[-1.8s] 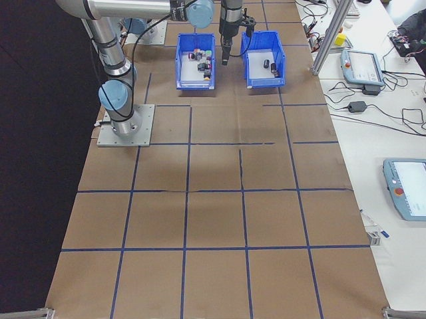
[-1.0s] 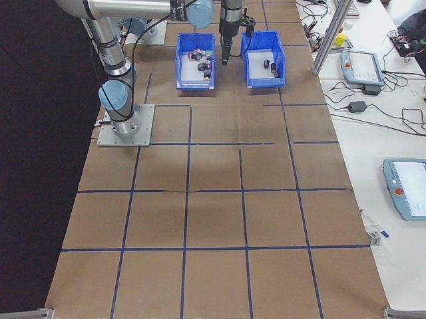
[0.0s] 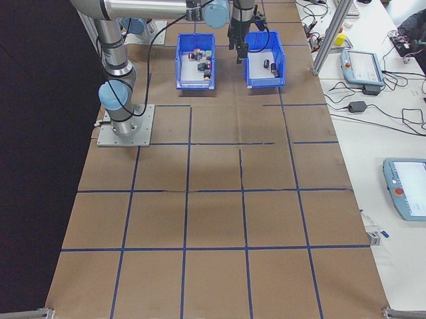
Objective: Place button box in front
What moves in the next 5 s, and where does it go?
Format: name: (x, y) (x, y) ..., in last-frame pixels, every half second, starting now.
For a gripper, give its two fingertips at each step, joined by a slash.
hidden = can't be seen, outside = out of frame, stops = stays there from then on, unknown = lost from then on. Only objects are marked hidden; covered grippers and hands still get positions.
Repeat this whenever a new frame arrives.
blue bin with colored buttons: (196, 61) (196, 61) (196, 61) (196, 61) (196, 61) (196, 61) (195, 57) (194, 54) (193, 50) (205, 42) (224, 38)
blue bin with dark cylinders: (264, 59) (264, 59) (264, 59) (264, 59) (264, 59) (264, 59) (270, 61) (277, 63) (284, 66) (284, 81) (278, 97)
robot's left gripper: outside outside/(208, 4) (179, 16)/(195, 21) (174, 36)/(190, 37) (172, 44)/(187, 45) (173, 52)/(185, 53) (179, 56)/(180, 57) (179, 55)/(179, 55) (178, 42)/(178, 42) (192, 30)/(192, 30) (223, 30)/(223, 30)
robot's right gripper: (231, 51)/(238, 64) (242, 46)/(255, 57) (241, 43)/(259, 49) (244, 39)/(261, 41) (239, 43)/(255, 43) (241, 53)/(251, 52) (248, 56)/(250, 56) (251, 54)/(252, 54) (263, 59)/(264, 59) (265, 79)/(267, 79) (248, 94)/(249, 94)

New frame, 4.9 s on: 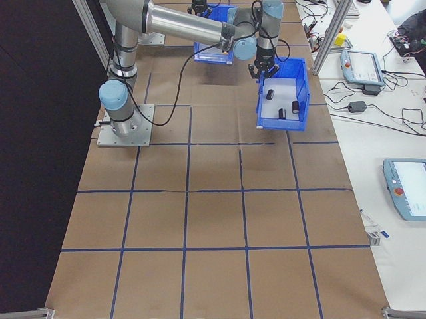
blue bin with colored buttons: (216, 35) (257, 47) (262, 52) (262, 57) (262, 61) stops
blue bin with dark cylinders: (283, 94) (260, 106) (250, 107) (243, 107) (235, 107) (220, 103) (214, 91) (210, 80) (206, 73) stops
robot's left gripper: (216, 29)/(216, 29) (243, 42)/(244, 42) (248, 50)/(253, 50) (243, 48)/(259, 48) (242, 33)/(259, 34) outside/(246, 2) outside outside outside stops
robot's right gripper: (252, 92)/(254, 92) (234, 98)/(236, 98) (230, 101)/(231, 101) (224, 100)/(225, 100) (212, 98)/(213, 98) (199, 93)/(200, 93) (192, 82)/(194, 82) (190, 70)/(192, 70) (188, 67)/(190, 67) (183, 68)/(194, 67) (181, 65)/(197, 65)

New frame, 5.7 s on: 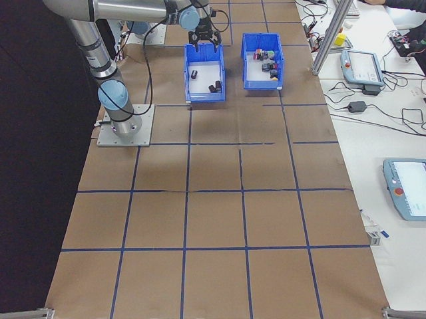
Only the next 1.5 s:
robot's right gripper: (197, 53)/(214, 53) (218, 61)/(233, 66) (230, 58)/(237, 69) (229, 52)/(227, 65)

